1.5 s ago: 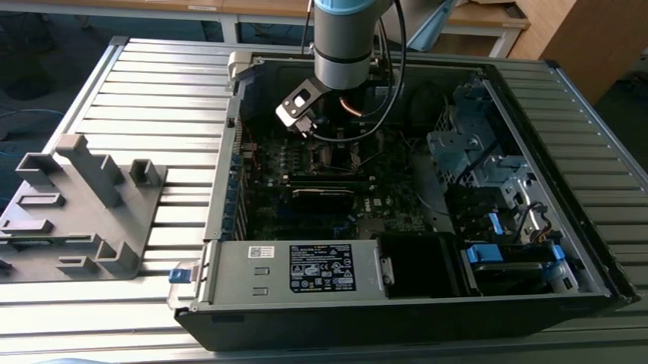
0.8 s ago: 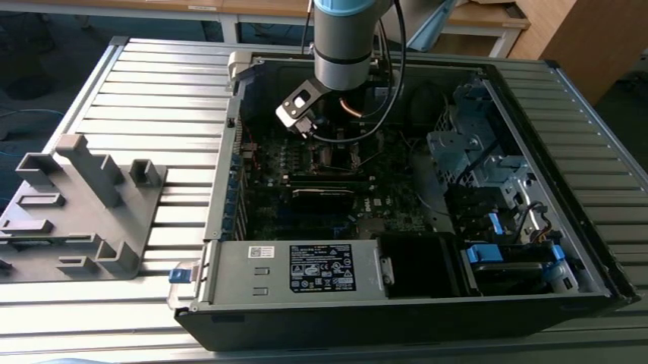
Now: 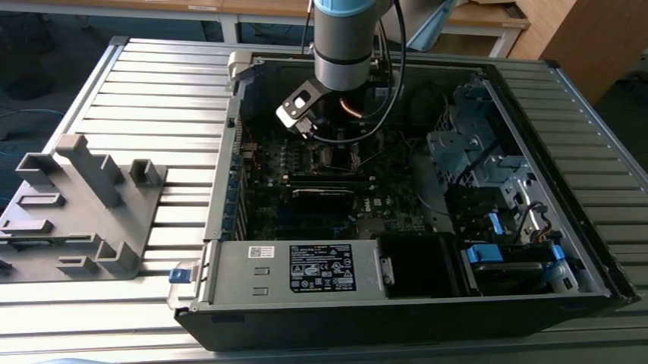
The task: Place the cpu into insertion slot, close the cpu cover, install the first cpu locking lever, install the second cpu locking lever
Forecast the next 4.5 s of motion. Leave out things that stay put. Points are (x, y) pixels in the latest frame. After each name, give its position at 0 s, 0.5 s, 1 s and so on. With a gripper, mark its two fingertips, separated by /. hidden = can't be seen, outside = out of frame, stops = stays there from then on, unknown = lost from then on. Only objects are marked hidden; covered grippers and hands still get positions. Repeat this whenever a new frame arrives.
gripper: (340, 169)/(338, 148) (340, 168)/(338, 146) (341, 164)/(338, 142) (341, 161)/(339, 140) (341, 161)/(339, 139) (341, 159)/(339, 138) (341, 158)/(339, 136) stops

